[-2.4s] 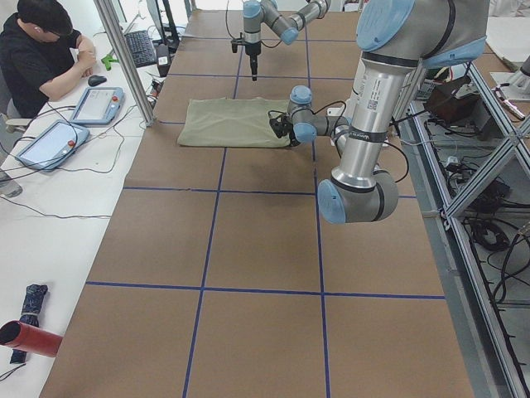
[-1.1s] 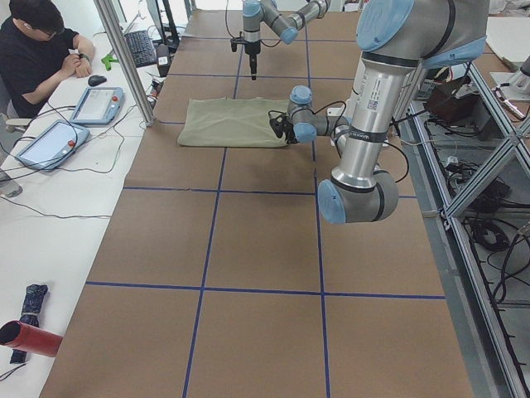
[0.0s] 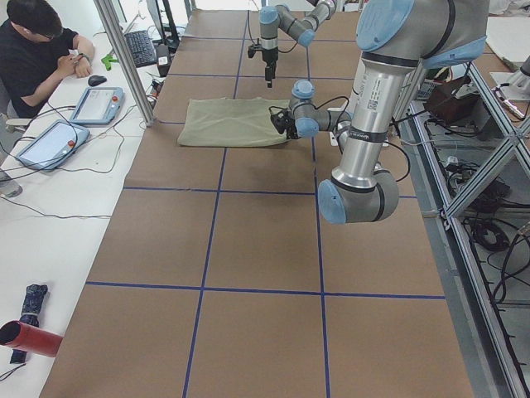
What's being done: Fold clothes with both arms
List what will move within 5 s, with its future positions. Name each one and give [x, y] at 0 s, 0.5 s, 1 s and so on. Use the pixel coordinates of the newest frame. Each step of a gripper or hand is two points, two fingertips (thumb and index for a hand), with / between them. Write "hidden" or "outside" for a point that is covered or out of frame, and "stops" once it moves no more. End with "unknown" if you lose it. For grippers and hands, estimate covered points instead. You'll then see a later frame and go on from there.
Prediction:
olive green shirt: [236, 124] [236, 124] [236, 124] [236, 124] [236, 124] [236, 124] [236, 124] [236, 124] [236, 124] [245, 125] [255, 126]
human hand on the left: [71, 57]/[77, 61] [70, 58]/[76, 61] [68, 60]/[75, 62] [57, 79]/[62, 79] [45, 98]/[50, 97] outside outside outside outside outside outside
human hand on the right: [77, 72]/[79, 77] [77, 72]/[80, 77] [78, 72]/[81, 77] [81, 73]/[91, 76] [85, 74]/[100, 76] [87, 75]/[100, 77] [88, 76]/[98, 79] [90, 76]/[96, 81] [93, 78]/[100, 82] [91, 75]/[103, 78] [89, 74]/[103, 77]
robot's left gripper: [288, 138]/[288, 138] [289, 138]/[288, 137] [289, 138]/[289, 137] [289, 138]/[289, 137] [289, 138]/[289, 137] [289, 138]/[289, 137] [289, 138]/[289, 137] [289, 138]/[289, 137] [289, 138]/[289, 137] [297, 128]/[297, 128] [318, 126]/[318, 125]
robot's right gripper: [271, 89]/[274, 80] [287, 104]/[294, 96] [288, 108]/[298, 101] [286, 110]/[297, 103] [286, 110]/[297, 103] [287, 110]/[297, 103] [286, 110]/[295, 104] [287, 109]/[292, 106] [289, 107]/[289, 106] [290, 103]/[291, 103] [302, 95]/[303, 94]

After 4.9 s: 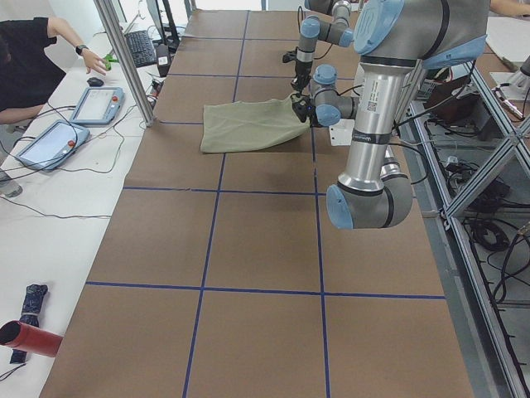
human hand on the right: [89, 72]/[104, 75] [89, 78]/[99, 82] [87, 77]/[96, 80] [89, 74]/[98, 76] [95, 73]/[104, 76] [96, 72]/[104, 76] [92, 71]/[101, 76] [90, 73]/[98, 77] [89, 74]/[95, 78] stops
robot's left gripper: [312, 127]/[311, 126] [327, 122]/[326, 122] [308, 126]/[308, 125] [279, 120]/[279, 119] [261, 124]/[260, 123] [249, 130]/[248, 130] [221, 141]/[217, 135] [205, 153]/[197, 137] [207, 154]/[201, 137] [202, 161]/[199, 143] [182, 194]/[189, 174]
robot's right gripper: [298, 98]/[298, 97] [307, 90]/[308, 90] [289, 90]/[289, 90] [267, 87]/[267, 87] [247, 94]/[247, 94] [238, 103]/[238, 102] [221, 106]/[226, 105] [207, 100]/[220, 96] [211, 100]/[223, 95] [210, 93]/[221, 86] [208, 54]/[213, 47]

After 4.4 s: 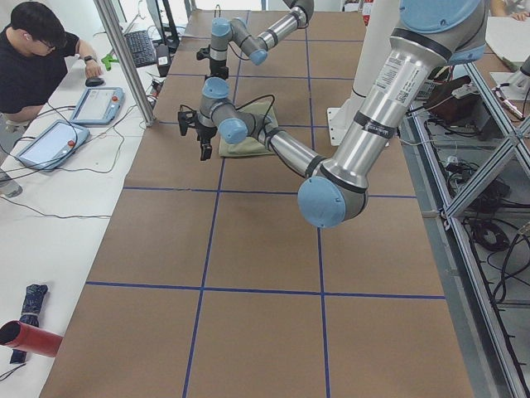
human hand on the right: [87, 75]/[93, 79] [87, 76]/[92, 79] [86, 76]/[92, 79] [86, 76]/[92, 79] [85, 76]/[91, 79] [82, 75]/[88, 78] [77, 72]/[81, 75] stops
robot's left gripper: [203, 159]/[200, 141] [184, 189]/[189, 169] [177, 240]/[193, 220] [188, 262]/[204, 239] [187, 269]/[203, 245] [209, 292]/[221, 266] [228, 287]/[237, 260] [235, 287]/[244, 259] [236, 292]/[246, 264] stops
robot's right gripper: [211, 96]/[222, 90] [207, 59]/[214, 51] [221, 29]/[221, 21] [239, 15]/[237, 8] [251, 13]/[249, 6] [256, 8]/[255, 1] [256, 7]/[257, 2] [258, 7]/[259, 2] [262, 9]/[264, 3] stops

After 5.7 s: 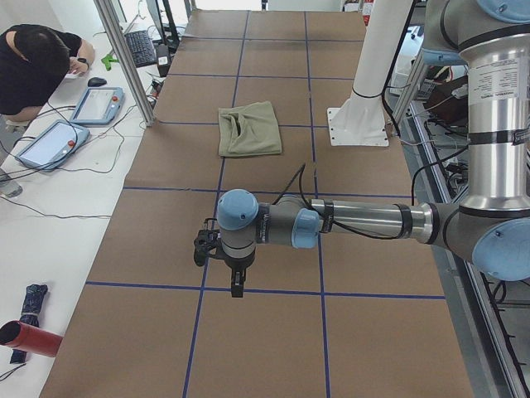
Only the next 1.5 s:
human hand on the right: [71, 71]/[75, 75] [80, 56]/[84, 60] [81, 56]/[84, 61] [80, 58]/[78, 63]

